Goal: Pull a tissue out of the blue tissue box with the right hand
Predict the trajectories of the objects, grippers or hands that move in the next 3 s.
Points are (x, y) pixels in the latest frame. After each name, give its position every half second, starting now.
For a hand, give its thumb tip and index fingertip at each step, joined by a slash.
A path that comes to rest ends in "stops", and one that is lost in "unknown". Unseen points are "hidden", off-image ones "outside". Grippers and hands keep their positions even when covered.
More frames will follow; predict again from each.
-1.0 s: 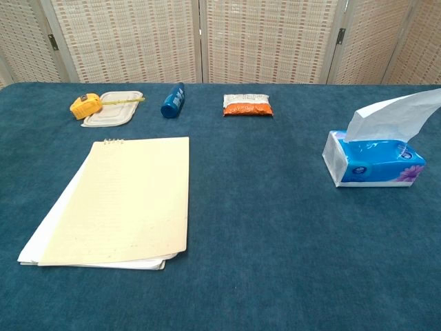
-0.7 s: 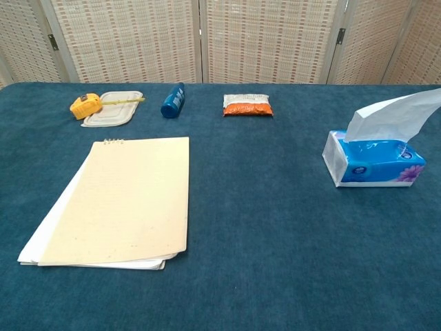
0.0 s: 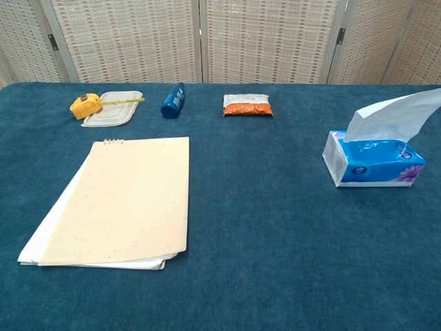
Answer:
white tissue: (391, 119) (392, 119) (395, 118) (406, 91) (424, 63) (431, 133) (437, 209)
right hand: outside (403, 126)/(386, 92) (414, 99)/(406, 97) (438, 41)/(430, 39) outside outside outside

